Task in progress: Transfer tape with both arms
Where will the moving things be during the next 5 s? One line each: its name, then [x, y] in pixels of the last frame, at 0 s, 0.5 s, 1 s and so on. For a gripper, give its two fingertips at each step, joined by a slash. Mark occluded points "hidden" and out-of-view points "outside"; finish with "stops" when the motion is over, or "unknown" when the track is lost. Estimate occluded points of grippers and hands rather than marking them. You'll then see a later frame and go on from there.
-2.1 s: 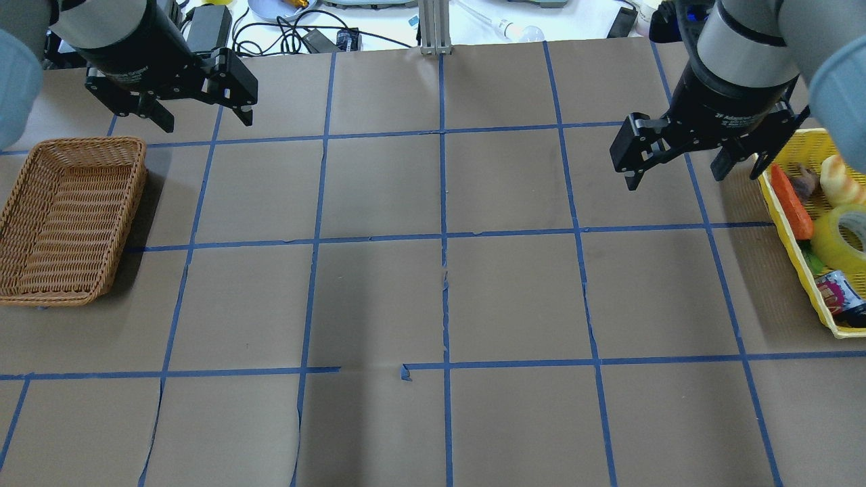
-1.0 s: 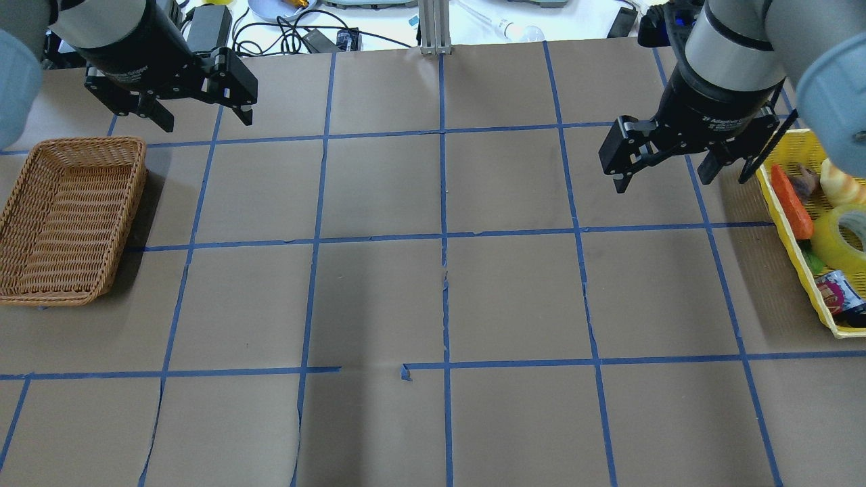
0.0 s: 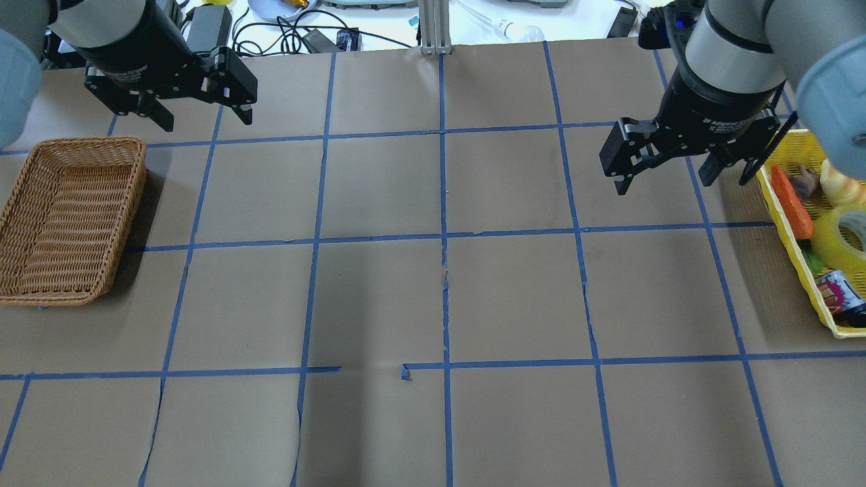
yellow tape roll: [846, 239] [846, 239] [846, 239] [846, 239] [846, 239] [846, 239] [846, 239] [856, 241] [862, 237] [864, 226] [832, 201]
robot's right gripper: [626, 189]/[703, 182] [627, 190]/[705, 183] [677, 172]/[754, 168] [791, 165]/[858, 159] [845, 208]/outside [837, 234]/outside [822, 239]/outside [826, 238]/[852, 234] [838, 231]/[850, 230] [858, 217]/outside [753, 168]/[767, 167]

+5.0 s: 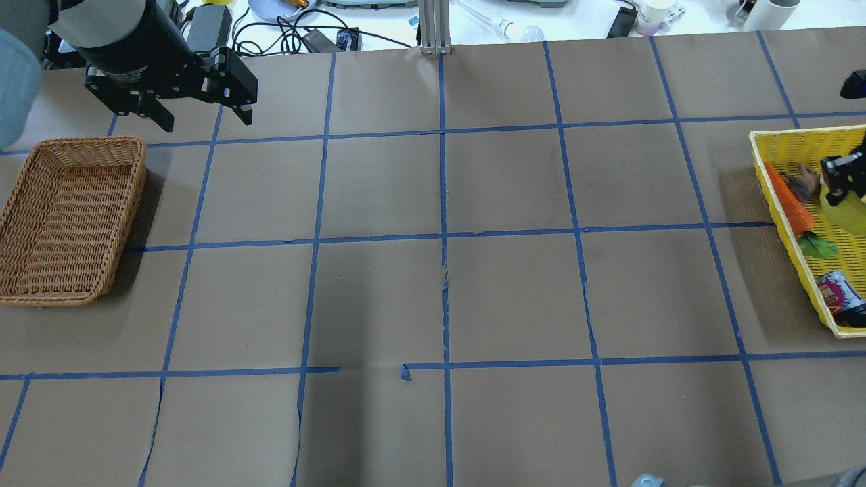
yellow tape roll: [854, 202] [618, 194] [510, 225] [464, 252] [446, 263] [439, 264] stops
robot's left gripper: [173, 124]/[247, 117] [173, 124]/[246, 117] [173, 124]/[246, 117] [171, 124]/[245, 117] [177, 126]/[249, 119] [177, 127]/[249, 120] [181, 137]/[250, 131] [268, 172]/[326, 163] [360, 218]/[414, 211] [380, 251]/[429, 246] [392, 270]/[430, 267]
robot's right gripper: [770, 171]/[785, 171] [571, 176]/[584, 178] [471, 208]/[483, 211] [425, 238]/[436, 241] [411, 245]/[422, 248] [402, 236]/[433, 246] [450, 178]/[503, 193] [551, 172]/[618, 176] [584, 185]/[657, 188] [587, 169]/[660, 174] [577, 167]/[648, 168]

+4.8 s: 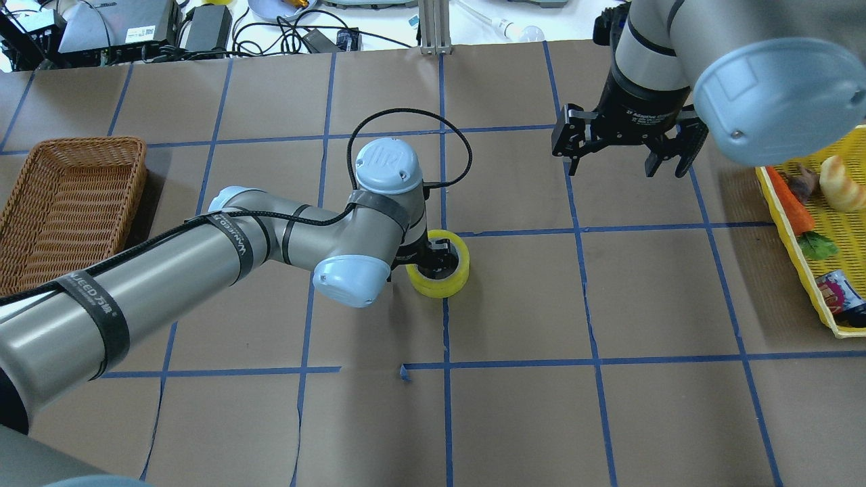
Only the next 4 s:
yellow tape roll: [437, 264] [433, 265] [373, 229] [187, 190] [69, 207] [67, 221] [78, 231] stops
robot's left gripper: [388, 268]/[431, 264] [403, 266]/[415, 265] [323, 216]/[336, 216] [138, 188]/[150, 190] [31, 201]/[42, 203] [44, 213]/[54, 216] [30, 165]/[64, 178] [108, 121]/[162, 131] [176, 158]/[250, 159]
robot's right gripper: [578, 168]/[649, 170] [583, 162]/[654, 162] [588, 152]/[659, 153] [602, 149]/[674, 149] [604, 151]/[677, 152] [604, 153]/[677, 153] [603, 157]/[676, 157] stops

